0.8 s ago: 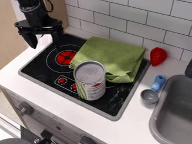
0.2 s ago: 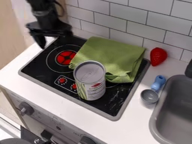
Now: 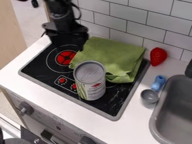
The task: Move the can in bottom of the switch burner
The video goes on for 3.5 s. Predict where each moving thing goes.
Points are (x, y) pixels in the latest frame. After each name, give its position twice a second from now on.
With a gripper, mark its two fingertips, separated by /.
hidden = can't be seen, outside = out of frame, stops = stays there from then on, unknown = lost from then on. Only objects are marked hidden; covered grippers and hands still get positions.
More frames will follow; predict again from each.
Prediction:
green bean can: (90, 80) (90, 80) (90, 80) (91, 86) (91, 95) (90, 98) stops
black robot gripper: (58, 51)/(81, 51) (61, 56)/(86, 54) (65, 62)/(90, 58) (68, 72)/(95, 68) (71, 83)/(99, 78) (71, 86)/(100, 80) (73, 77)/(102, 72) (76, 67)/(104, 63)

